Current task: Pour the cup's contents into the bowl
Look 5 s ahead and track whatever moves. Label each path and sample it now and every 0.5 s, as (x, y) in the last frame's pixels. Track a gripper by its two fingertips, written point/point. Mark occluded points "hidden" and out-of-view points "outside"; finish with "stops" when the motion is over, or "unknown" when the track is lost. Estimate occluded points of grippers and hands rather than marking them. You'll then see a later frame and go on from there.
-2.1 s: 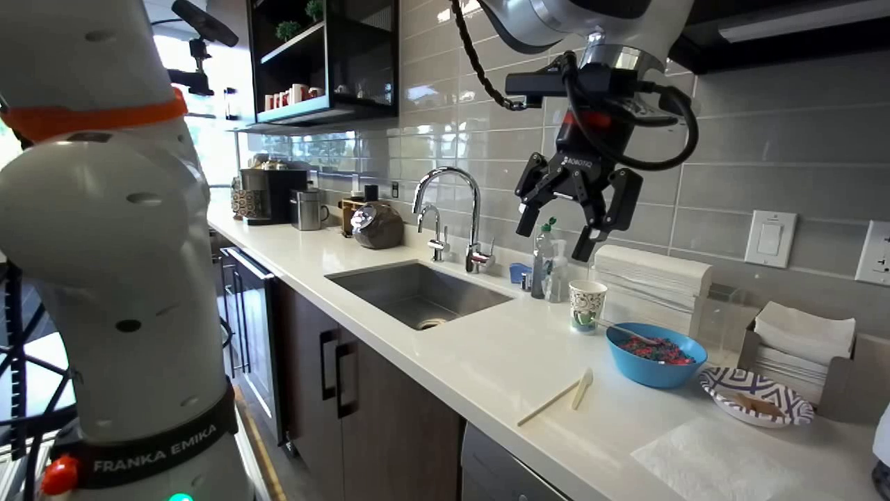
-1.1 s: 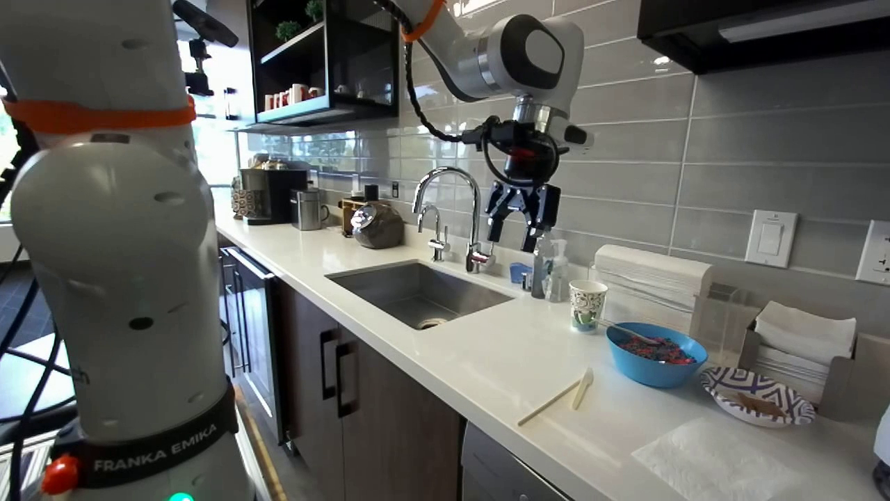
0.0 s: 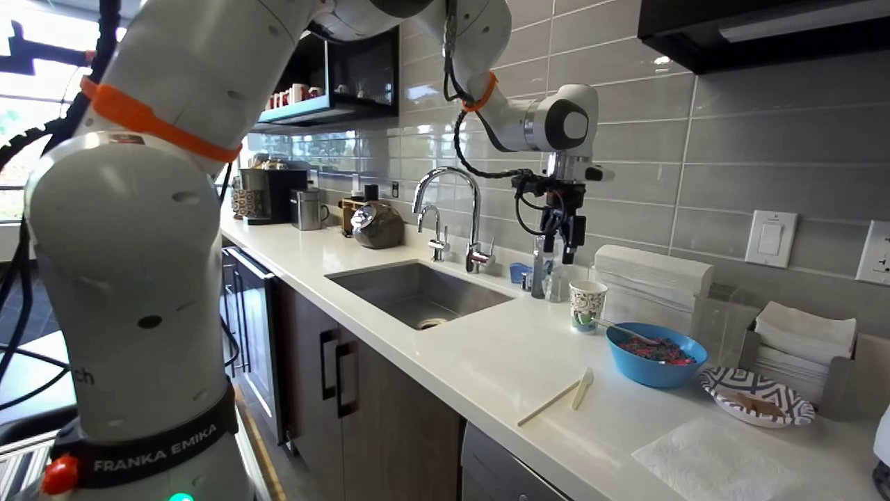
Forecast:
patterned paper cup: (587, 306) (587, 306) (587, 306) (587, 306) (587, 306) (587, 306) (587, 306) (585, 300) (576, 275) (570, 260) (569, 257)
gripper: (568, 263)/(549, 253) (571, 264)/(553, 253) (574, 277)/(556, 265) (581, 284)/(563, 272) (583, 285)/(569, 275) (582, 290)/(572, 284) (579, 292)/(576, 291) (580, 289)/(579, 288) (573, 260)/(572, 260) (568, 242)/(567, 241) (565, 241)/(564, 240)

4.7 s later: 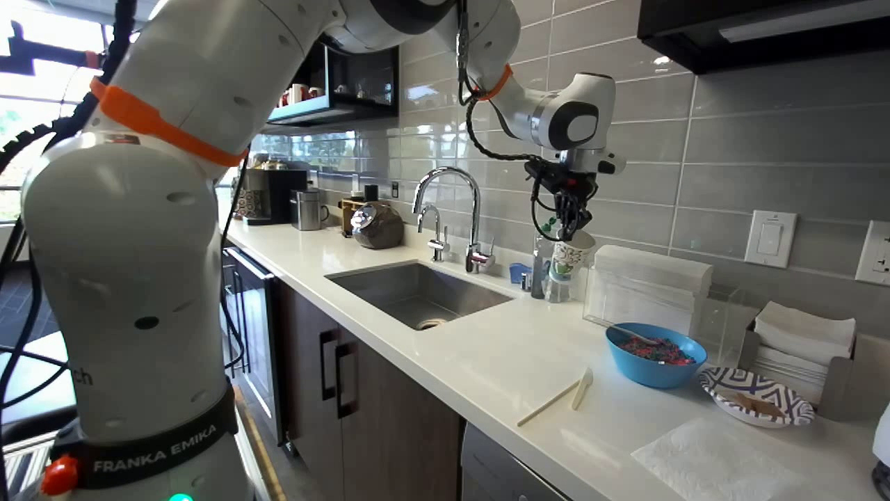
patterned paper cup: (569, 256) (569, 258) (569, 259) (579, 260) (586, 254) (591, 253) (598, 248) (604, 242) (608, 244) (608, 244) (613, 250)
gripper: (567, 240)/(566, 239) (565, 240)/(564, 239) (565, 242)/(564, 241) (579, 244)/(578, 242) (584, 239)/(584, 237) (592, 235)/(592, 233) (604, 233)/(604, 231) (612, 227)/(612, 224) (616, 229)/(616, 227) (615, 229)/(615, 227) (621, 236)/(621, 234)

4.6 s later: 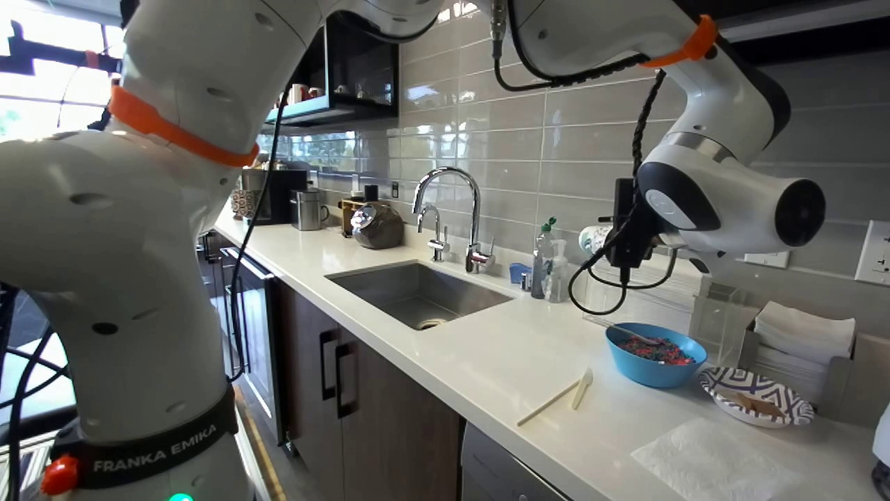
patterned paper cup: (608, 244) (614, 251) (620, 260) (625, 268) (637, 273) (641, 272) (645, 271) (649, 270) (646, 264) (643, 259) (630, 254)
gripper: (615, 229)/(615, 226) (623, 238)/(623, 236) (631, 245)/(631, 243) (639, 258)/(640, 256) (646, 266)/(647, 263) (649, 269)/(650, 267) (657, 269)/(658, 267) (657, 262)/(658, 260) (654, 255)/(656, 253) (655, 252)/(656, 250) (643, 249)/(644, 247)

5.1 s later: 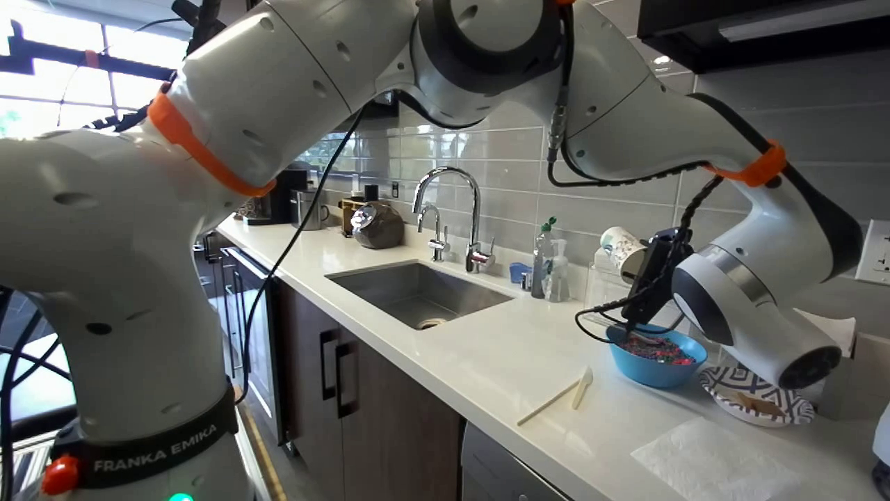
patterned paper cup: (629, 253) (612, 243) (585, 250) (549, 259) (538, 275) (536, 286) (540, 292) (540, 298) (538, 303) stops
gripper: (639, 246)/(640, 244) (624, 232)/(624, 230) (591, 232)/(591, 230) (545, 229)/(545, 227) (530, 256)/(529, 255) (532, 273)/(531, 272) (535, 275)/(534, 275) (532, 279)/(530, 278) (534, 288)/(530, 286) (545, 276)/(526, 270) (551, 232)/(524, 225)

